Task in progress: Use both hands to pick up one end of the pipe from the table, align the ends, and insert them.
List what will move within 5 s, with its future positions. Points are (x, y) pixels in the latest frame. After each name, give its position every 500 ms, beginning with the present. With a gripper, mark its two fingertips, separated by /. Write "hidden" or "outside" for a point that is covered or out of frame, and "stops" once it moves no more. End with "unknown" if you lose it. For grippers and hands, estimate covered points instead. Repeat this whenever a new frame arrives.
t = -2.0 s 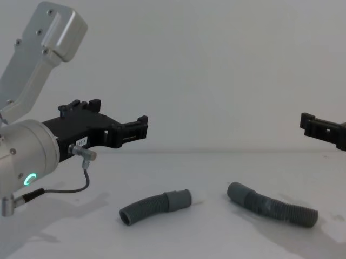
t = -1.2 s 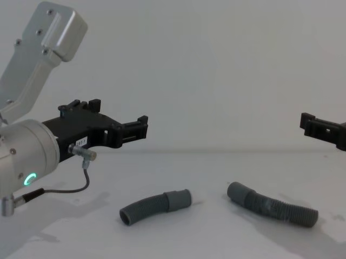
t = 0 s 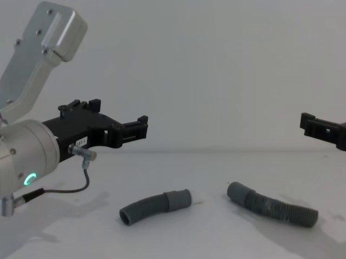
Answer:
robot's left gripper: (99, 103)/(144, 120) (100, 99)/(146, 117) (129, 72)/(171, 95) (154, 79)/(192, 104) (142, 109)/(178, 133) (127, 129)/(164, 153) (122, 126)/(161, 148) (117, 117)/(156, 137) (122, 123)/(159, 142) (125, 140)/(160, 158) (128, 149)/(163, 167)
robot's right gripper: (303, 119)/outside (305, 115)/outside (310, 81)/outside (310, 45)/(334, 30) (323, 18)/(334, 9) (327, 2)/(335, 1) (319, 5)/(330, 5) (306, 41)/(322, 37) (313, 57)/(332, 52) (311, 64)/(331, 59) (306, 71)/(326, 65)

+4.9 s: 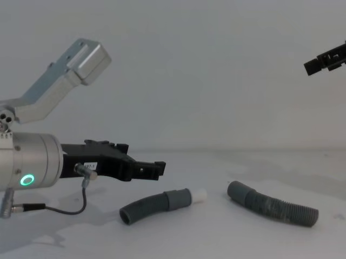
robot's right gripper: (307, 71)/(326, 65) (290, 89)/(307, 82) (269, 112)/(286, 106) (268, 132)/(285, 126) (270, 146)/(286, 139) (274, 157)/(288, 150) (273, 164)/(286, 157) (264, 172)/(282, 161) (258, 187)/(279, 173) (251, 200)/(272, 186) (249, 204)/(271, 189)

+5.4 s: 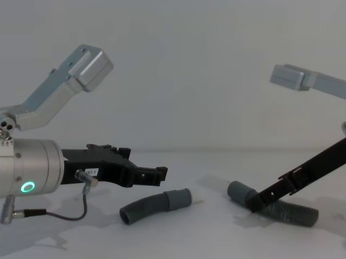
robot's left gripper: (130, 152)/(164, 172) (130, 152)/(164, 172) (130, 152)/(164, 172) (130, 152)/(164, 172) (130, 152)/(164, 172) (131, 155)/(165, 175) (141, 173)/(170, 199) (139, 181)/(164, 208) (141, 194)/(166, 219) (147, 203)/(163, 218) (150, 208)/(158, 215)
robot's right gripper: (250, 209)/(272, 193) (249, 211)/(271, 195) (252, 209)/(265, 199) (257, 206)/(263, 201) stops

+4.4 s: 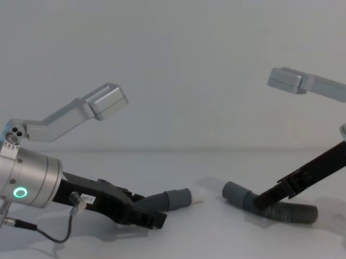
gray corrugated hose with white connector: (162, 205) (165, 200) (167, 196) (169, 192) (171, 189) stops
gray corrugated hose with socket end: (269, 207) (273, 206) (278, 205) (282, 205) (289, 192) (297, 180) (295, 187) (289, 183) (281, 172) (274, 168) (271, 168)
robot's left gripper: (146, 201)/(164, 219) (150, 207)/(158, 215) (150, 208)/(158, 215) (153, 191)/(160, 200) (158, 180)/(163, 190) (158, 183)/(162, 194) stops
robot's right gripper: (257, 206)/(263, 201) (257, 206)/(263, 201) (258, 206)/(264, 201) (271, 206)/(276, 200) (289, 200)/(292, 191) (296, 185)/(296, 174) (295, 191)/(292, 178) (292, 193)/(285, 180) (282, 177)/(276, 165) (275, 175)/(269, 163) (272, 173)/(266, 161)

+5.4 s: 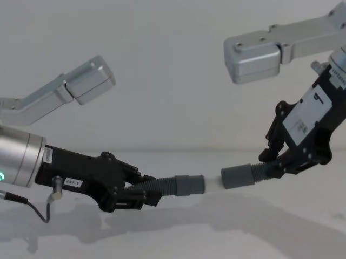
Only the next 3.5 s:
gray corrugated hose with socket end: (269, 170) (268, 173) (267, 175) (267, 178) (268, 180) (263, 178) stops
robot's right gripper: (270, 176)/(264, 164) (267, 178)/(261, 166) (265, 180)/(259, 169) (268, 184)/(262, 173) (269, 186)/(263, 174) (264, 184)/(258, 172) stops

